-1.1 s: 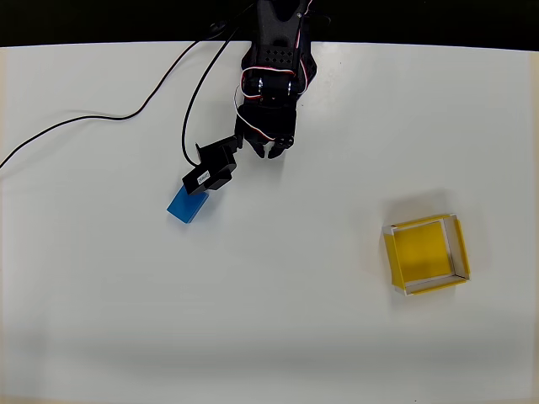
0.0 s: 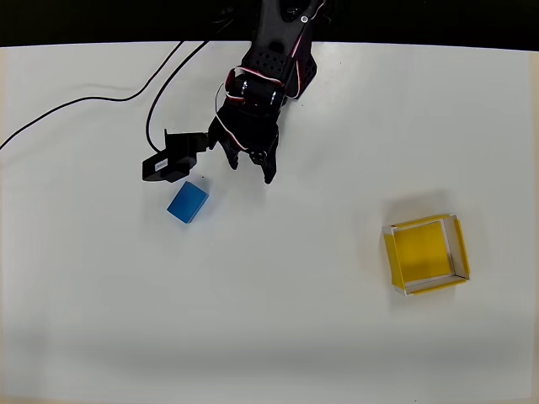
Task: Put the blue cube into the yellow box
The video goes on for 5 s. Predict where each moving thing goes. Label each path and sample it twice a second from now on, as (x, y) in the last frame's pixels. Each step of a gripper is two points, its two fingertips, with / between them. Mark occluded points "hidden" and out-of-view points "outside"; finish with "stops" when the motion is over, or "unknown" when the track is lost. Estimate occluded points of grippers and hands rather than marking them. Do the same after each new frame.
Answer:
blue cube: (188, 202) (188, 202) (188, 202) (186, 203) (185, 203) (195, 210) (251, 242) (307, 273) (364, 287) (420, 274) (435, 264)
gripper: (235, 170)/(262, 182) (152, 186)/(179, 218) (148, 197)/(176, 230) (160, 202)/(189, 232) (170, 199)/(196, 221) (173, 200)/(190, 213) (164, 240)/(185, 251) (243, 295)/(271, 298) (375, 316)/(403, 306) (421, 293)/(444, 280) (425, 272)/(448, 263)

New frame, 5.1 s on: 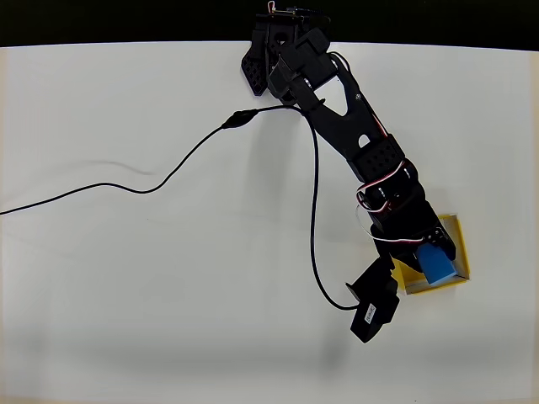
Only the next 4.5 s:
blue cube: (435, 263) (432, 259) (428, 255) (424, 251) stops
gripper: (425, 272)/(447, 263) (420, 259)/(441, 252) (414, 256)/(440, 248) (422, 279)/(445, 268) (347, 294)/(354, 291) (253, 243)/(253, 243) (258, 209)/(258, 209) (263, 173)/(263, 173) (265, 156)/(265, 156) (265, 156)/(265, 156)

